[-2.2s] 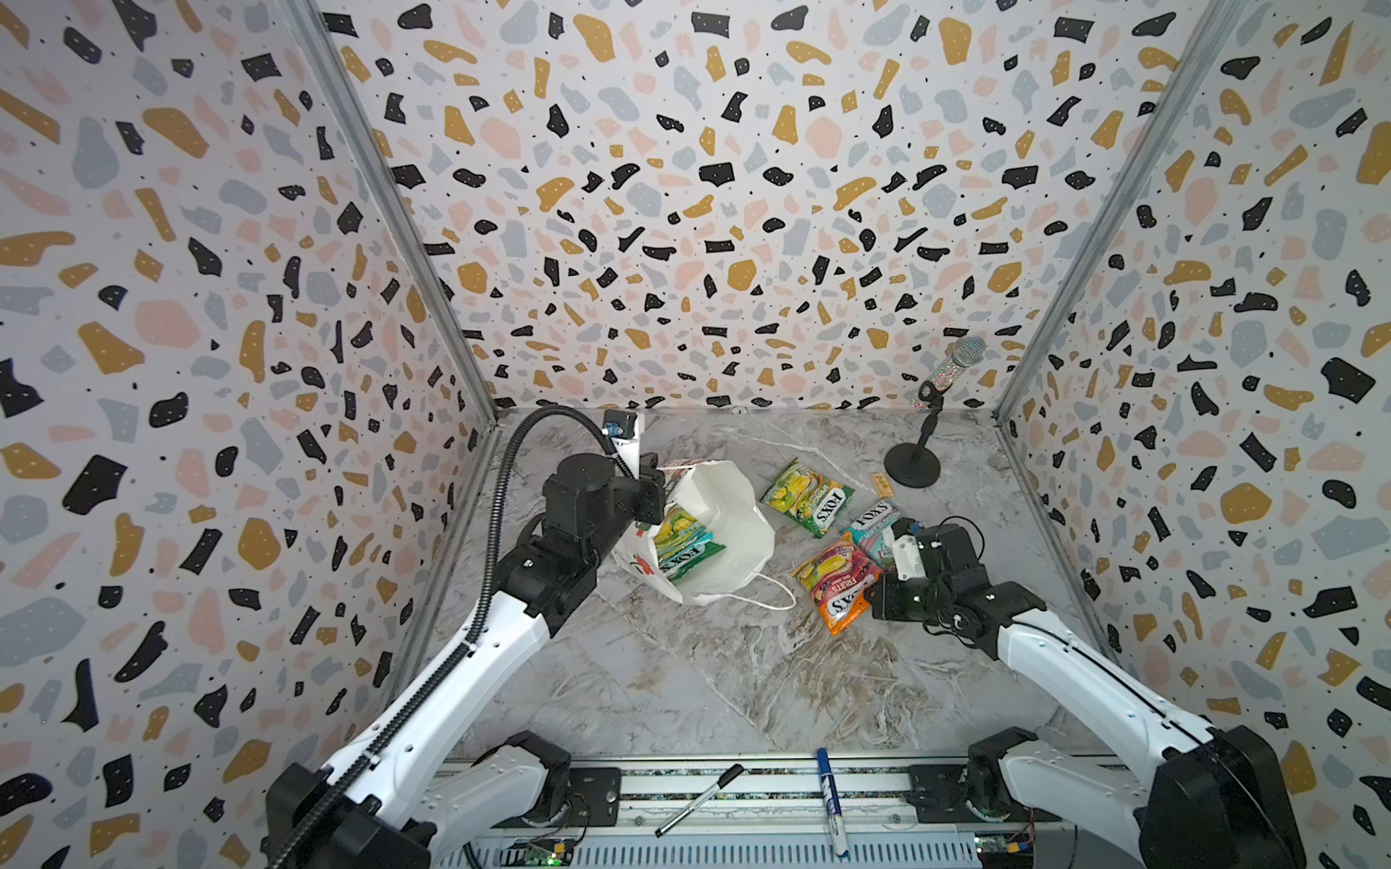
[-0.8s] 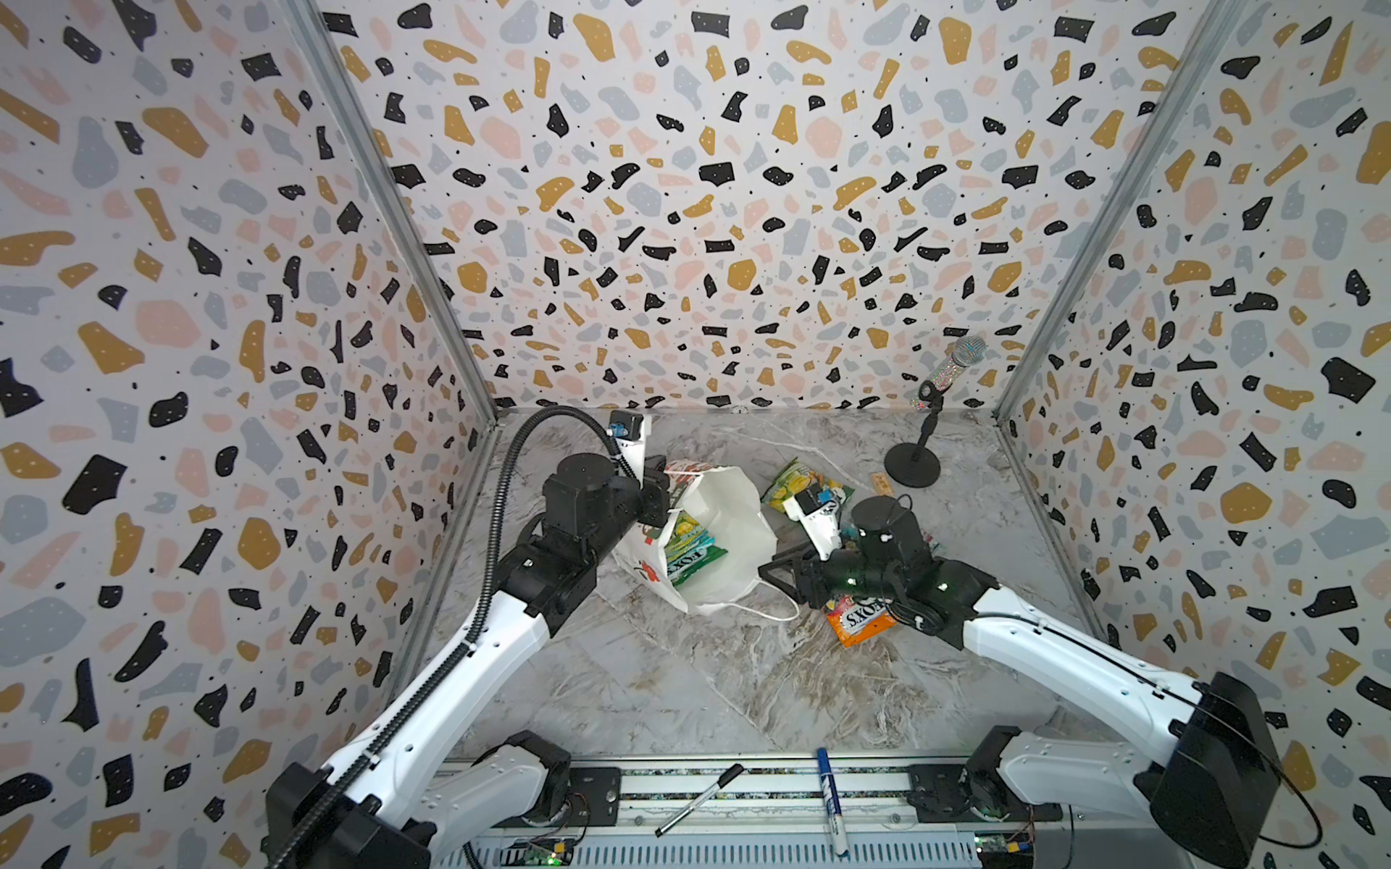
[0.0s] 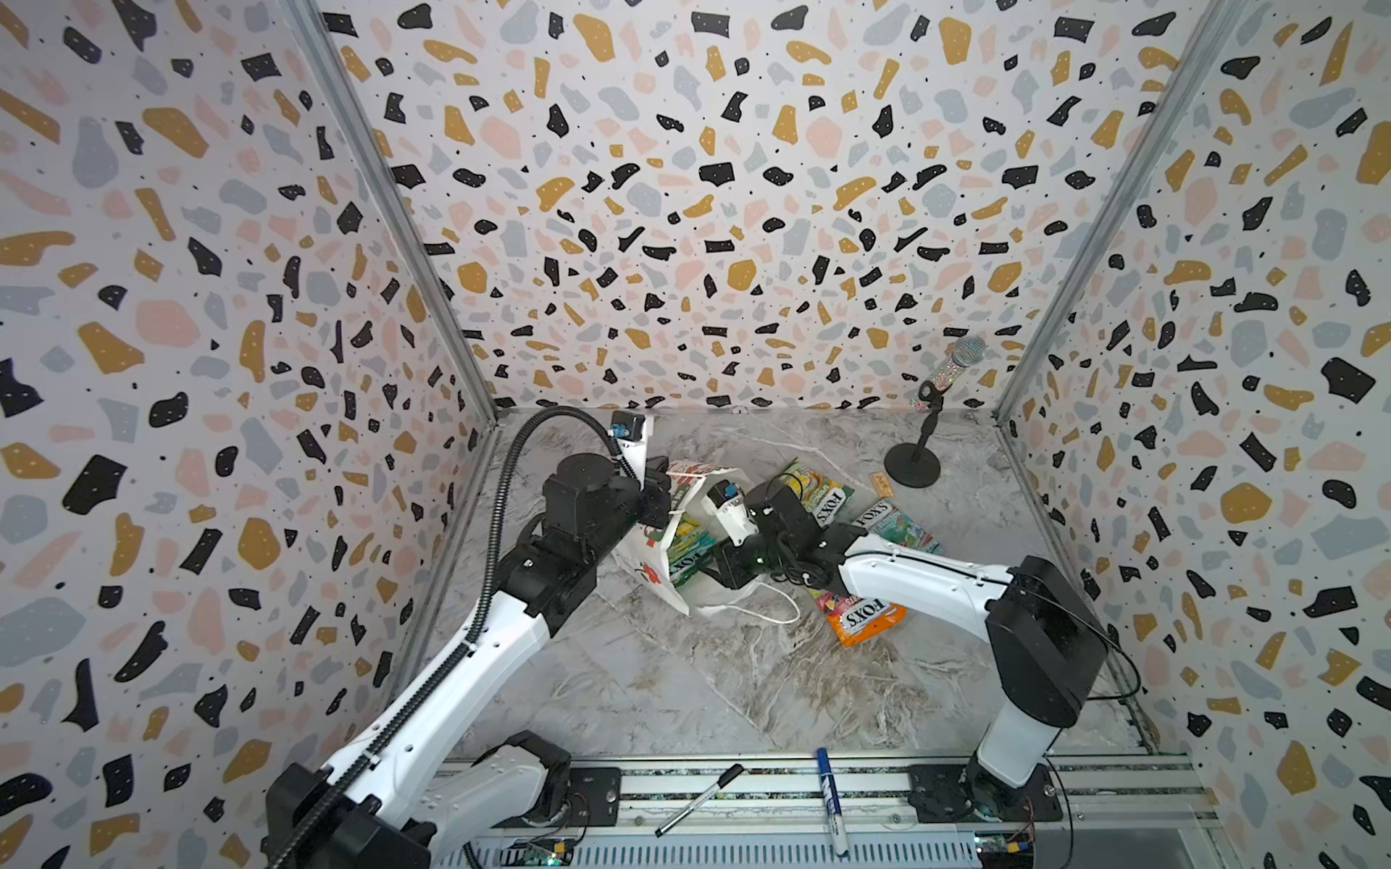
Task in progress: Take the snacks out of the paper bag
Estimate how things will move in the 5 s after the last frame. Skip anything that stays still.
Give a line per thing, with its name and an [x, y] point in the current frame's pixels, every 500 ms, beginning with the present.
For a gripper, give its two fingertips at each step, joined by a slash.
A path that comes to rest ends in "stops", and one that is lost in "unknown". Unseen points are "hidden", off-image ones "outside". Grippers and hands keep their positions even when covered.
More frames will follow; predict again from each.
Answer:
yellow-green snack packet: [687, 547] [687, 547] [687, 547] [687, 547] [686, 546] [685, 543] [685, 540] [685, 541] [690, 535] [706, 514] [745, 486]
robot's right gripper: [694, 563]/[707, 555] [695, 543]/[711, 539] [691, 538]/[709, 535] [691, 539]/[708, 537] [689, 532]/[708, 530] [682, 528]/[701, 526] [677, 529]/[685, 529] [683, 530]/[683, 530] [693, 524]/[693, 524] [711, 510]/[712, 509] [756, 478]/[757, 478]

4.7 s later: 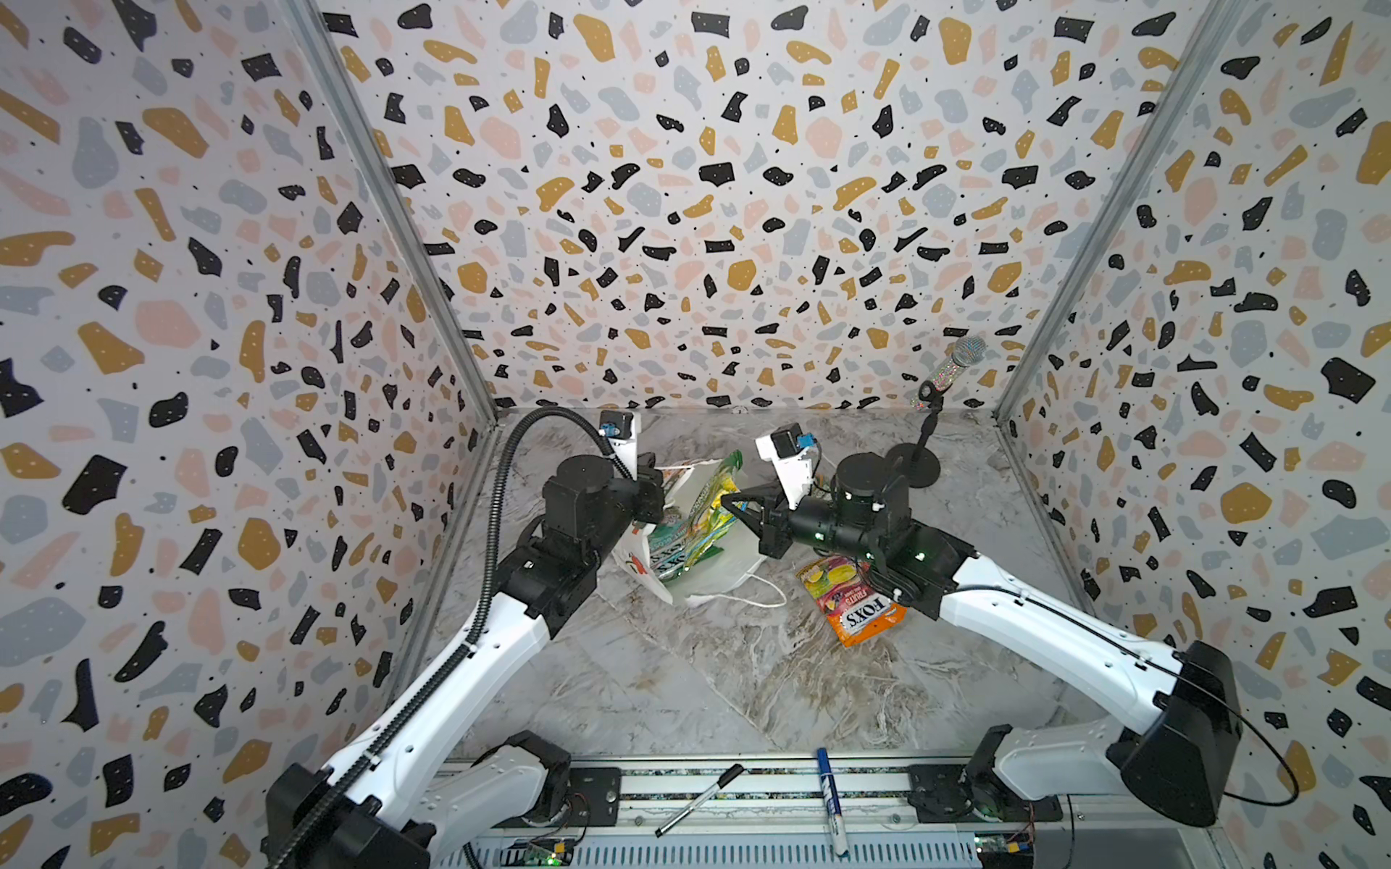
white paper bag: [689, 532] [689, 532] [678, 534] [674, 536] [674, 538] [675, 542] [676, 545] [676, 545] [676, 545] [665, 540] [659, 546]
yellow-green snack packet: [713, 504] [767, 474] [807, 499] [784, 511] [771, 525] [771, 545] stops
teal snack packet: [680, 547] [680, 545] [664, 549] [659, 550] [658, 551] [662, 555] [663, 556] [663, 556] [663, 556] [650, 551] [643, 557]
robot's left gripper: [653, 455]/[653, 455] [652, 455]/[652, 455] [637, 452]/[637, 452] [631, 451]/[631, 451] [634, 453]/[634, 453] [643, 456]/[643, 456] [642, 456]/[642, 456] [642, 456]/[642, 456] [642, 456]/[642, 456] [628, 457]/[628, 457] [632, 477]/[632, 477]
robot's right gripper: [724, 500]/[724, 500] [779, 468]/[779, 468] [827, 484]/[827, 484] [768, 517]/[769, 517] [763, 532]/[763, 532] [782, 547]/[783, 547] [788, 539]/[797, 538] [777, 508]/[794, 501] [737, 542]/[752, 525] [723, 565]/[738, 552] [705, 542]/[722, 531]

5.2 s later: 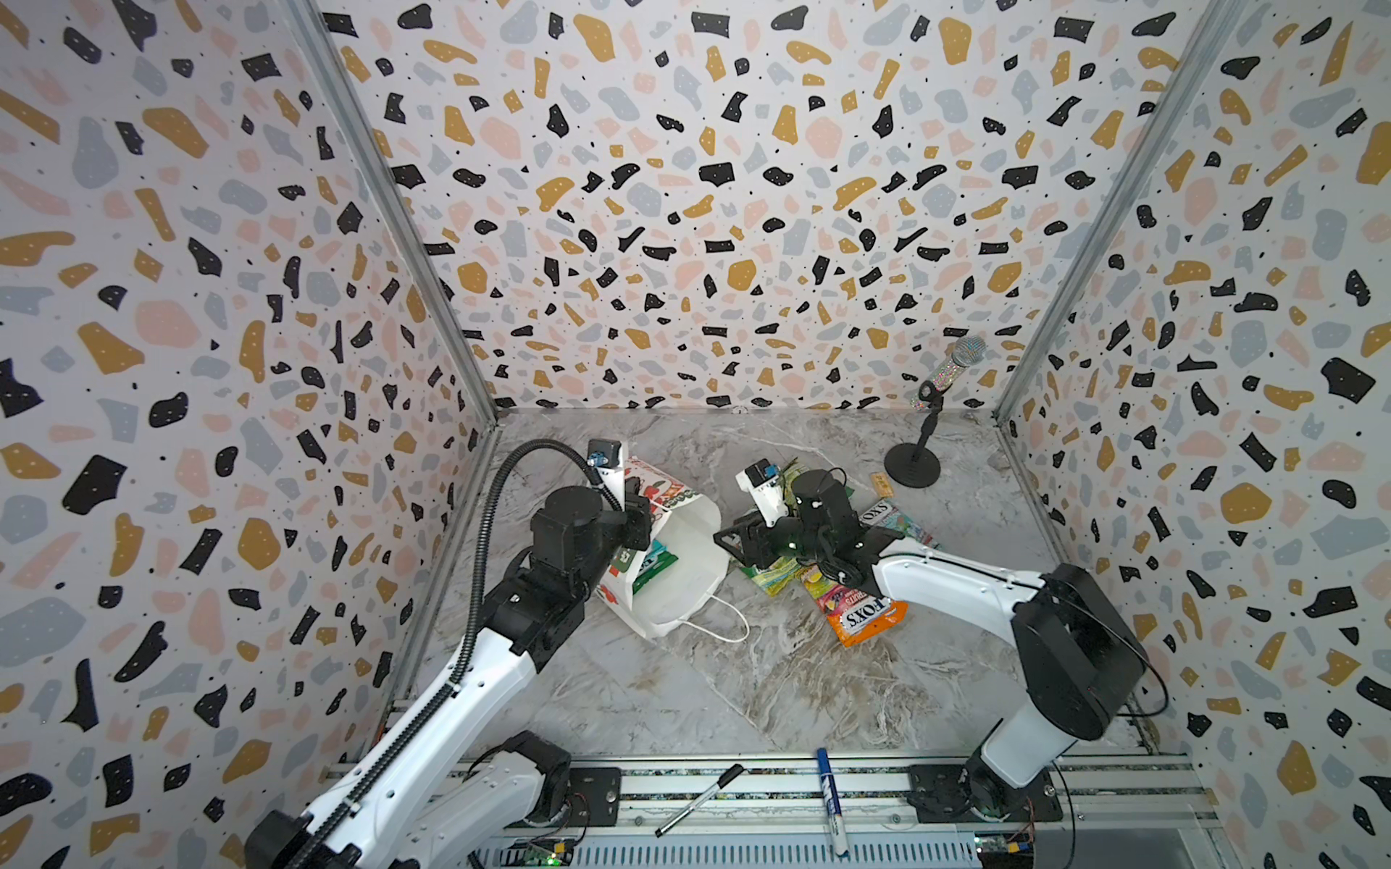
teal snack packet: [641, 561] [641, 561] [640, 561] [639, 561] hidden hidden hidden [648, 556] [669, 540] [691, 524] [715, 518]
robot's right gripper: [712, 539]/[730, 526] [677, 605]/[689, 593] [651, 583]/[662, 579] [644, 566]/[655, 567] [638, 555]/[650, 558] [632, 548]/[645, 553] [627, 545]/[628, 545] [637, 547]/[637, 547] [650, 542]/[650, 542] [667, 524]/[667, 524] [733, 491]/[733, 490]

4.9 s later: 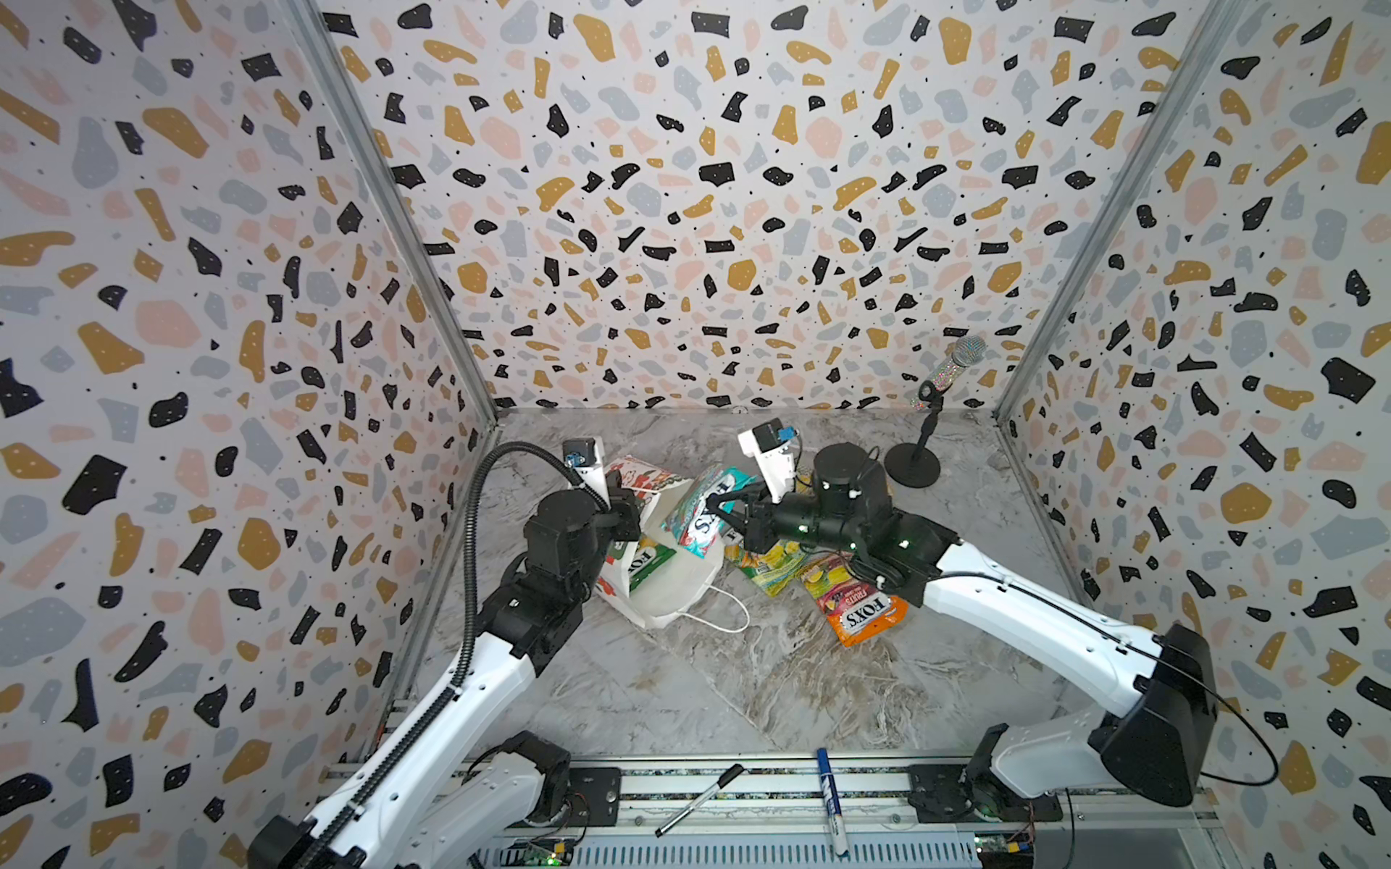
teal snack packet: [709, 511] [742, 550] [775, 590] [801, 626] [793, 652] stops
robot's right gripper: [710, 502]/[711, 502] [789, 517]/[790, 517] [805, 583]/[805, 582] [793, 626]/[794, 626] [795, 646]/[795, 646] [798, 663]/[816, 656] [803, 639]/[828, 631] [724, 625]/[738, 613] [654, 613]/[668, 603] [636, 590]/[652, 586] [637, 572]/[654, 573]

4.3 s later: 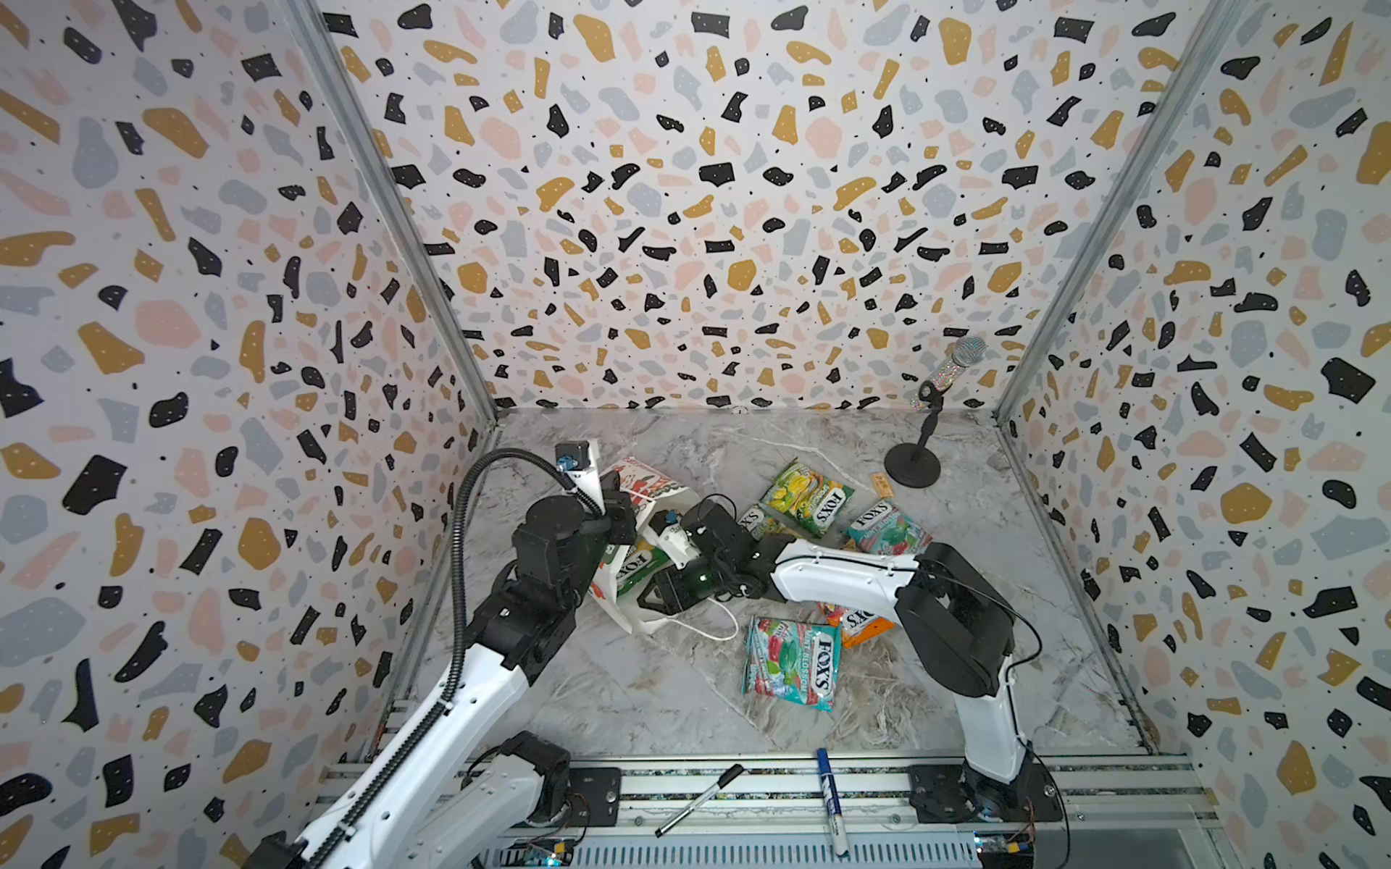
green snack packet: [635, 565] [633, 562] [632, 559] [630, 556] [630, 554] [633, 553] [642, 540] [662, 511] [681, 482] [765, 472] [768, 520]
robot's left gripper: [618, 473]/[618, 473] [618, 473]/[618, 473] [625, 475]/[625, 475] [629, 476]/[629, 476] [623, 474]/[623, 474] [607, 471]/[607, 471] [598, 471]/[598, 471] [591, 472]/[591, 472] [586, 473]/[586, 473] [579, 472]/[579, 472] [573, 471]/[573, 471]
robot's right gripper: [637, 599]/[652, 593] [639, 578]/[656, 577] [630, 566]/[647, 568] [625, 554]/[639, 560] [624, 552]/[625, 552] [633, 547]/[633, 547] [634, 531]/[634, 531] [644, 509]/[644, 509] [672, 468]/[673, 468] [761, 446]/[761, 446] [783, 518]/[783, 518]

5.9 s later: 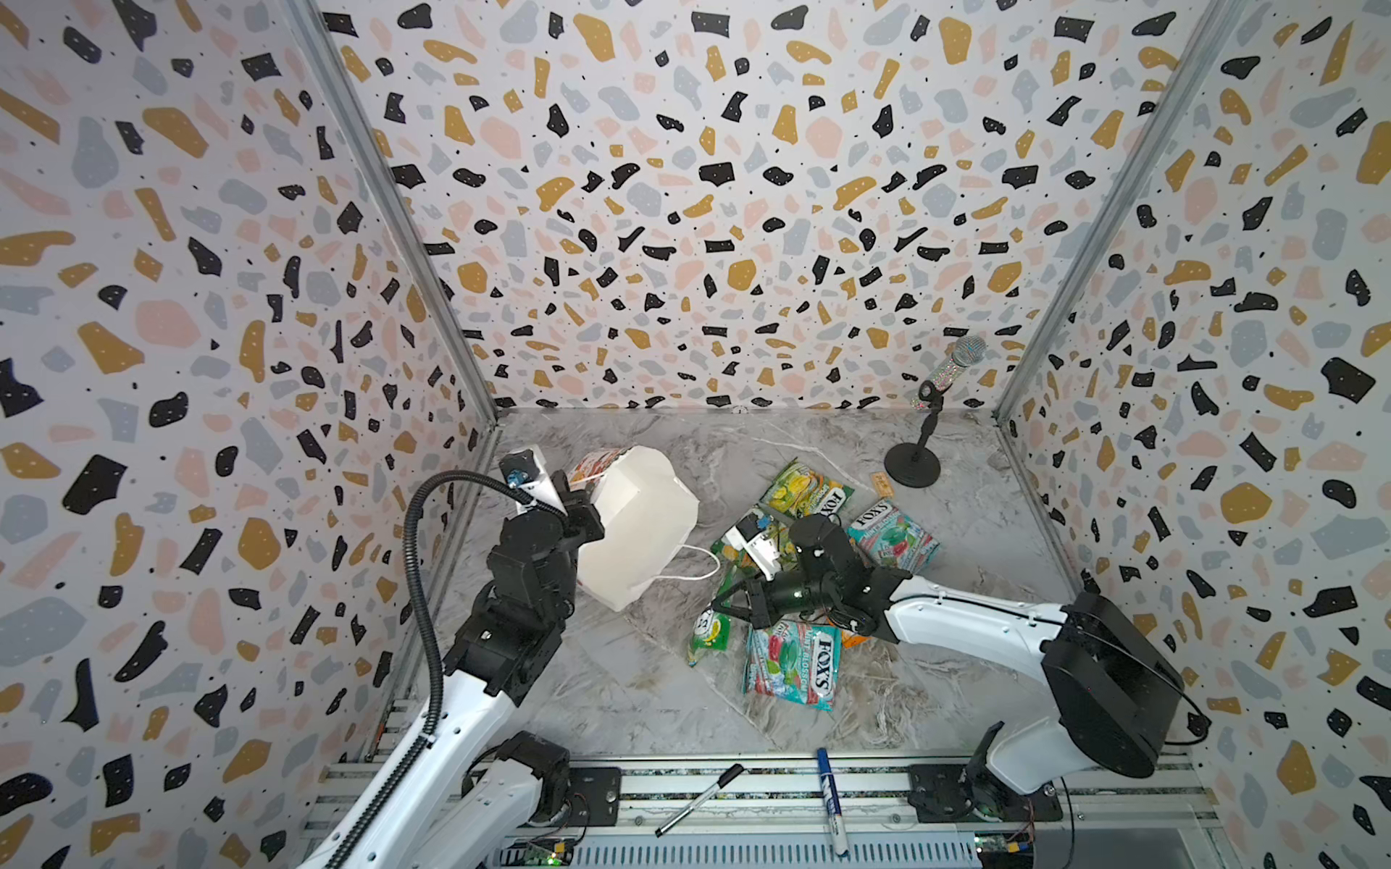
white paper bag: [630, 530] [630, 530] [630, 530] [630, 530] [632, 531] [635, 532] [637, 526] [663, 514] [667, 511] [656, 503] [641, 495]
green snack packet: [722, 615] [720, 624] [722, 630] [682, 639] [685, 634] [700, 626] stops
robot's left gripper: [564, 472]/[564, 472] [563, 472]/[563, 472] [563, 472]/[563, 472] [563, 472]/[563, 472] [563, 472]/[563, 472] [575, 470]/[575, 470] [610, 434]/[610, 434] [643, 413]/[643, 413] [659, 412]/[659, 412] [625, 407]/[625, 407] [561, 418]/[561, 418]
robot's right gripper: [711, 606]/[711, 606] [710, 612]/[710, 612] [717, 619]/[717, 619] [697, 641]/[697, 641] [716, 629]/[717, 629] [730, 608]/[749, 600] [770, 568]/[791, 564] [790, 567]/[811, 564] [772, 559]/[789, 557] [763, 534]/[781, 533] [784, 528]/[804, 526]

